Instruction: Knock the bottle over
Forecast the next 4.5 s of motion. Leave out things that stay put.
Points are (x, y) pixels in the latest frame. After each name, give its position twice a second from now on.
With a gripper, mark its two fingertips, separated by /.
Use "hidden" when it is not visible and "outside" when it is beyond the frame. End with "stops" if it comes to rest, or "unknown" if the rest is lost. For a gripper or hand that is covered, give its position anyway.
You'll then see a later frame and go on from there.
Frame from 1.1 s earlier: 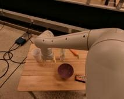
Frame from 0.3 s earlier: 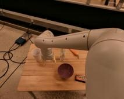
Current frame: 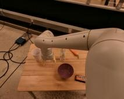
small white bottle: (63, 54) (63, 54) (63, 54) (63, 54) (63, 54) (63, 54) (64, 54) (65, 54) (69, 54) (73, 54)
robot's right gripper: (44, 65)/(56, 64) (44, 65)/(56, 64) (44, 65)/(56, 64) (44, 65)/(56, 64) (46, 62)/(57, 61) (48, 59)/(59, 58) (48, 56)/(58, 55) (52, 53)/(62, 52) (58, 54)/(68, 53) (55, 54)/(65, 54)

